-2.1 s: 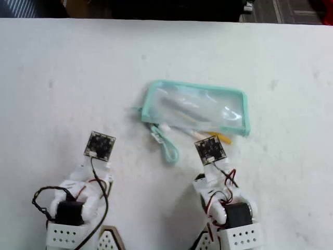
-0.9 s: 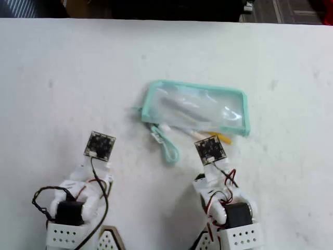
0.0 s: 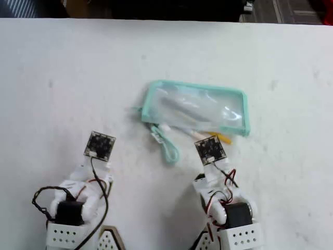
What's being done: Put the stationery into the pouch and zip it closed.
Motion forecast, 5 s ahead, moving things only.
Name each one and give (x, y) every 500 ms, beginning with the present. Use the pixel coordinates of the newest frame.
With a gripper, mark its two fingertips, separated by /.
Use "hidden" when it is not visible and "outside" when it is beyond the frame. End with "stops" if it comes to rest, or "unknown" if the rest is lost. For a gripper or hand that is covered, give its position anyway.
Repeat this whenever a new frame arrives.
left gripper: (100, 153)/(104, 154) (100, 153)/(104, 154) (100, 153)/(104, 154) (100, 153)/(104, 154) (101, 152)/(104, 152) (101, 143)/(104, 144) (104, 126)/(107, 126) (107, 110)/(109, 111) (111, 105)/(115, 107) (117, 109)/(124, 113) (122, 113)/(133, 119)
right gripper: (203, 160)/(207, 159) (203, 160)/(207, 159) (203, 160)/(207, 159) (203, 160)/(207, 159) (204, 159)/(207, 158) (204, 153)/(207, 152) (204, 153)/(207, 152) (204, 153)/(207, 152) (207, 151)/(211, 150) (215, 148)/(218, 147) (222, 144)/(225, 144)

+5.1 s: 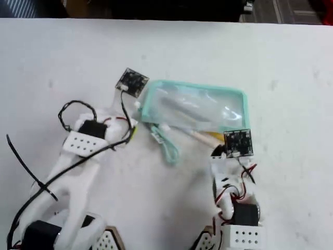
left gripper: (123, 113)/(134, 120) (113, 117)/(126, 123) (107, 118)/(115, 120) (107, 118)/(115, 120) (107, 118)/(115, 120) (107, 118)/(115, 120) (104, 117)/(112, 119) (100, 116)/(109, 118) (87, 115)/(96, 116) stops
right gripper: (223, 144)/(226, 143) (242, 145)/(246, 145) (227, 140)/(230, 139) (214, 126)/(217, 124) (217, 122)/(221, 121) (220, 117)/(224, 117) (207, 122)/(211, 121) (190, 129)/(194, 127) (160, 137)/(167, 129) (154, 139)/(165, 128) (157, 139)/(169, 127)

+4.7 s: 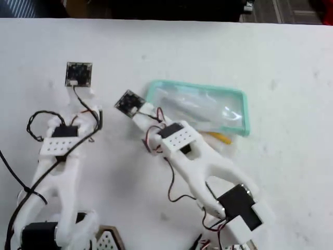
translucent zip pouch with mint trim: (195, 108) (195, 107) (195, 105) (195, 105) (195, 105) (194, 103) (189, 100) (181, 96) (174, 98) (176, 119) (183, 119)
left gripper: (87, 116)/(96, 117) (88, 117)/(97, 118) (88, 117)/(97, 118) (88, 117)/(97, 118) (88, 117)/(97, 118) (88, 117)/(97, 118) (88, 116)/(102, 117) (89, 115)/(111, 115) (89, 114)/(118, 113) (87, 113)/(115, 111) (85, 110)/(113, 108)
right gripper: (155, 139)/(168, 127) (158, 139)/(170, 127) (159, 137)/(171, 126) (156, 137)/(167, 124) (153, 135)/(163, 124) (151, 129)/(158, 123) (148, 119)/(152, 116) (144, 107)/(149, 103) (148, 95)/(155, 90) (178, 85)/(188, 78) (182, 94)/(192, 88)

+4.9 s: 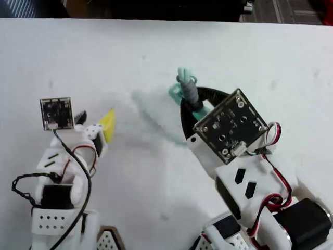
translucent zip pouch with mint trim: (185, 118) (174, 124) (171, 130) (175, 138) (175, 149) (178, 164) (181, 168) (178, 159) (176, 157) (176, 159) (166, 142)
left gripper: (85, 110)/(113, 108) (85, 110)/(113, 108) (86, 110)/(114, 108) (86, 111)/(114, 111) (84, 101)/(114, 101) (104, 97)/(131, 99) (121, 122)/(147, 133) (99, 134)/(134, 151) (112, 148)/(145, 177) (133, 144)/(162, 180) (135, 128)/(157, 152)
right gripper: (183, 94)/(193, 87) (180, 96)/(189, 90) (177, 98)/(186, 92) (171, 110)/(179, 104) (162, 139)/(168, 132) (163, 161)/(169, 154) (167, 158)/(174, 150) (171, 138)/(178, 131) (170, 135)/(177, 127) (160, 143)/(167, 135) (153, 131)/(159, 123)

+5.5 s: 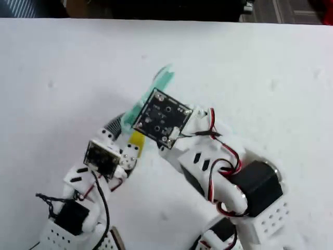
translucent zip pouch with mint trim: (148, 115) (145, 123) (145, 121) (148, 122) (152, 124) (152, 124) (153, 124) (153, 124) (148, 124) (123, 117) (93, 107)
left gripper: (133, 111)/(142, 116) (129, 121)/(143, 128) (131, 124)/(141, 130) (135, 127)/(143, 131) (142, 129)/(148, 132) (143, 130)/(148, 133) (143, 130)/(148, 134) (144, 131)/(149, 134) (137, 128)/(143, 131) (114, 122)/(120, 124) (86, 115)/(92, 115)
right gripper: (151, 104)/(157, 98) (147, 106)/(153, 100) (145, 101)/(151, 95) (144, 98)/(151, 92) (146, 97)/(152, 91) (149, 88)/(156, 82) (163, 72)/(171, 67) (178, 60)/(186, 56) (177, 74)/(198, 63) (169, 95)/(193, 79) (160, 108)/(178, 92)

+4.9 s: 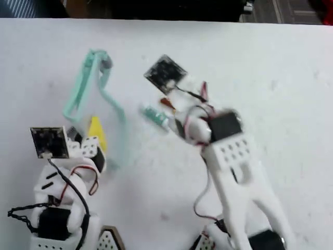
translucent zip pouch with mint trim: (95, 107) (86, 107) (86, 107) (86, 107) (103, 109) (121, 112) (132, 115) (143, 117) (108, 107) (113, 107) (127, 112)
green and white glue stick: (156, 117) (156, 117) hidden (155, 119) (166, 106) hidden hidden hidden (240, 118) stops
left gripper: (88, 116)/(95, 116) (76, 113)/(82, 112) (76, 113)/(82, 112) (77, 113)/(82, 112) (94, 115)/(100, 115) (112, 117)/(118, 119) (123, 119)/(129, 122) (135, 122)/(141, 125) (99, 111)/(105, 112) (104, 111)/(110, 113) (118, 113)/(124, 116)
right gripper: (162, 106)/(181, 90) (149, 119)/(166, 103) (150, 120)/(162, 108) (151, 122)/(159, 114) (163, 110)/(170, 103) (182, 106)/(192, 99) (202, 114)/(215, 107) (222, 122)/(239, 115) (195, 135)/(209, 124) (195, 134)/(207, 121) (199, 132)/(207, 123)

